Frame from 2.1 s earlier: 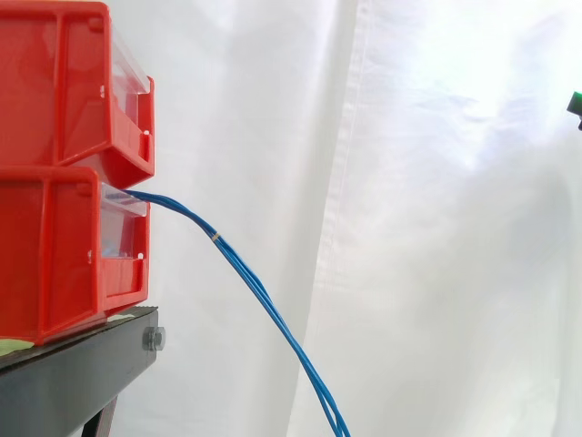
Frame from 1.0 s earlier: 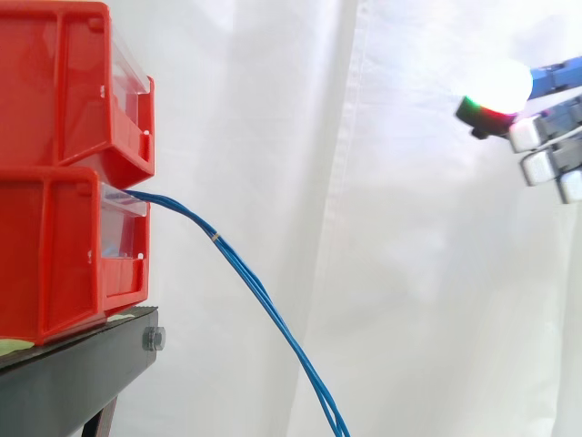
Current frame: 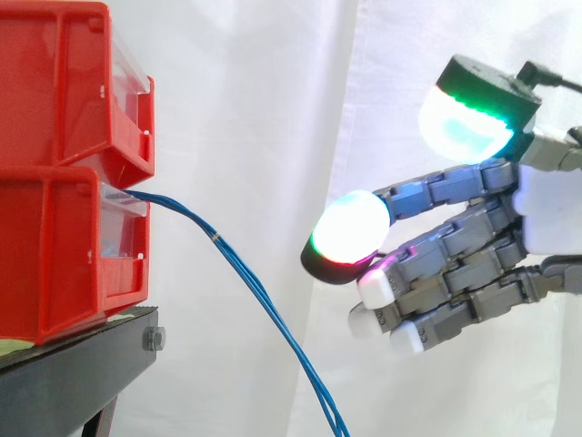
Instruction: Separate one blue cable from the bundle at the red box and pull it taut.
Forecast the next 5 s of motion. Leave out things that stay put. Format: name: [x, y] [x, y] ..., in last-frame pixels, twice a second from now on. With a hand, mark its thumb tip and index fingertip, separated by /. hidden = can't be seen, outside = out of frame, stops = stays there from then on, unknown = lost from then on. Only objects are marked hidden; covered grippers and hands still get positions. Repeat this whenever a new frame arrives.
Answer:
blue cable: [258, 286] [258, 286] [258, 286] [258, 286] [258, 286] [268, 284] [311, 270] [324, 260] [316, 261] [306, 264] [305, 265]
blue cable: [256, 288] [256, 288] [256, 288] [256, 288] [256, 288] [262, 285] [296, 274] [321, 264] [318, 263] [311, 266] [311, 267]
blue cable: [255, 290] [255, 290] [255, 290] [255, 290] [255, 290] [260, 288] [292, 277] [317, 266] [315, 265] [309, 268] [307, 269]
five-fingered robot hand: [438, 136]/[329, 239] [404, 147]/[312, 233] [353, 187]/[262, 272] [306, 192]/[200, 286] [280, 221]/[173, 312] [275, 205]/[181, 277] [272, 193]/[194, 249] [273, 187]/[219, 237] [268, 198]/[228, 238] [266, 212]/[233, 242] [269, 216]/[236, 243]

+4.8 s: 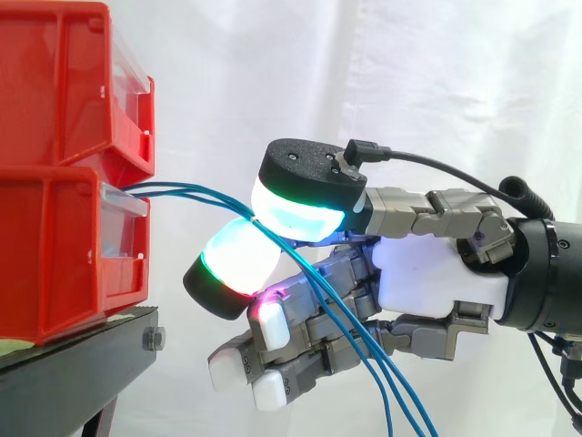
blue cable: [303, 266] [307, 264] [312, 262] [316, 261] [321, 261] [318, 265] [309, 267] [303, 266] [302, 267] stops
blue cable: [309, 268] [313, 266] [316, 264] [317, 263] [317, 264] [310, 266] [303, 268] [300, 268] [297, 269] stops
blue cable: [306, 269] [309, 268] [312, 266] [314, 264] [314, 263] [308, 266] [300, 268] [297, 269] [295, 270] stops
five-fingered robot hand: [267, 218]/[235, 244] [271, 213]/[239, 241] [274, 208]/[244, 237] [278, 207]/[249, 237] [281, 208]/[256, 238] [284, 219]/[260, 244] [288, 231]/[260, 248] [286, 235]/[258, 250] [281, 236]/[255, 253] [279, 238]/[253, 255] [285, 244]/[253, 254]

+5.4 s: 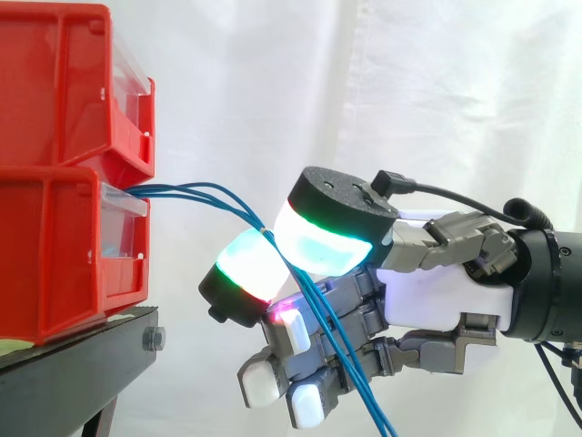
blue cable: [296, 268] [297, 267] [298, 267] [302, 266] [307, 264] [309, 264] [305, 263] [305, 264] [301, 266] [297, 268] [295, 269]
blue cable: [292, 271] [293, 271] [294, 271] [298, 270] [302, 268] [305, 269] [301, 268] [300, 269] [296, 270] [292, 271] [289, 273]
five-fingered robot hand: [290, 249]/[253, 253] [289, 247]/[253, 253] [288, 245]/[253, 253] [285, 235]/[254, 253] [282, 222]/[256, 253] [276, 225]/[258, 253] [282, 213]/[257, 252] [294, 229]/[257, 254] [284, 233]/[254, 256] [275, 237]/[250, 258] [269, 240]/[248, 260]

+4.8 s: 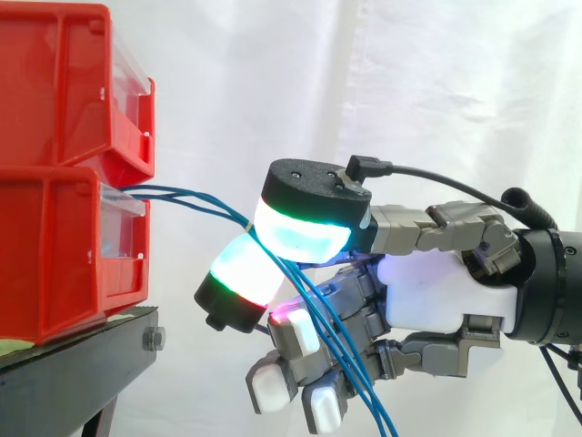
blue cable: [295, 269] [295, 270] [296, 270] [298, 269] [299, 268] [305, 266] [314, 263] [316, 261] [311, 264] [303, 260] [305, 260]
blue cable: [289, 272] [289, 274] [290, 274] [293, 273] [295, 272] [300, 270] [307, 267] [309, 266] [304, 268] stops
blue cable: [286, 275] [285, 276] [286, 276] [287, 276] [289, 277] [296, 275] [306, 271] [306, 272] [298, 274] [289, 274] [283, 275]
five-fingered robot hand: [269, 239]/[247, 259] [268, 242]/[248, 261] [268, 243]/[250, 263] [270, 242]/[252, 264] [271, 241]/[254, 265] [270, 232]/[257, 263] [267, 218]/[261, 259] [281, 217]/[261, 259] [276, 239]/[259, 259] [277, 247]/[255, 258] [290, 267]/[254, 258]

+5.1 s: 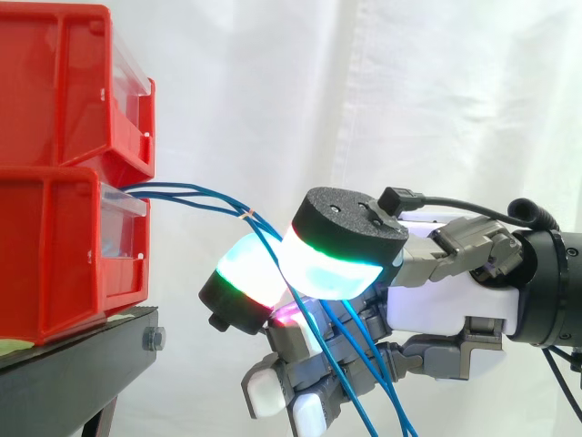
blue cable: [306, 260] [310, 260] [315, 260] [318, 260] [317, 261] [317, 262] [321, 263] [323, 265] [325, 266] stops
blue cable: [301, 268] [306, 266] [311, 264] [316, 263] [322, 263] [327, 263] [330, 260] [331, 263] [332, 269] [334, 281] [325, 279]
blue cable: [282, 275] [279, 275] [276, 274] [259, 276] [219, 281] [186, 285] [185, 286] [184, 286] [174, 289] [153, 295] [146, 296]
five-fingered robot hand: [293, 271]/[254, 258] [292, 273]/[260, 257] [292, 274]/[266, 257] [288, 262]/[269, 257] [278, 231]/[270, 257] [271, 208]/[270, 256] [278, 218]/[270, 255] [271, 216]/[270, 257] [271, 220]/[270, 258] [281, 234]/[268, 258] [286, 238]/[267, 257]

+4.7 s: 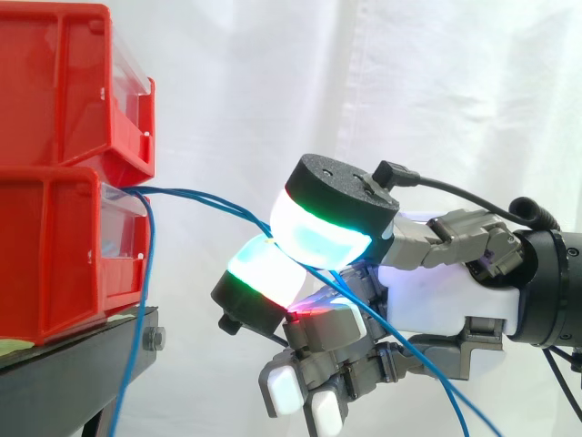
blue cable: [327, 267] [328, 266] [329, 266] [333, 260] [341, 250] [345, 254] [345, 257] [346, 259] [348, 260] [360, 262] [371, 263]
blue cable: [335, 285] [318, 275] [301, 265] [303, 256] [316, 248] [305, 249] [298, 254] [295, 256] [293, 257] [284, 262] [275, 267]
blue cable: [145, 298] [148, 295] [151, 293] [152, 292] [153, 291] [157, 291] [155, 291] [155, 291] [156, 291] [168, 291] [180, 291]
five-fingered robot hand: [286, 239]/[267, 258] [286, 237]/[267, 257] [287, 234]/[267, 255] [286, 219]/[267, 245] [284, 196]/[267, 229] [296, 219]/[277, 235] [283, 187]/[274, 235] [277, 188]/[273, 236] [274, 200]/[273, 238] [301, 218]/[304, 253] [328, 237]/[336, 269]

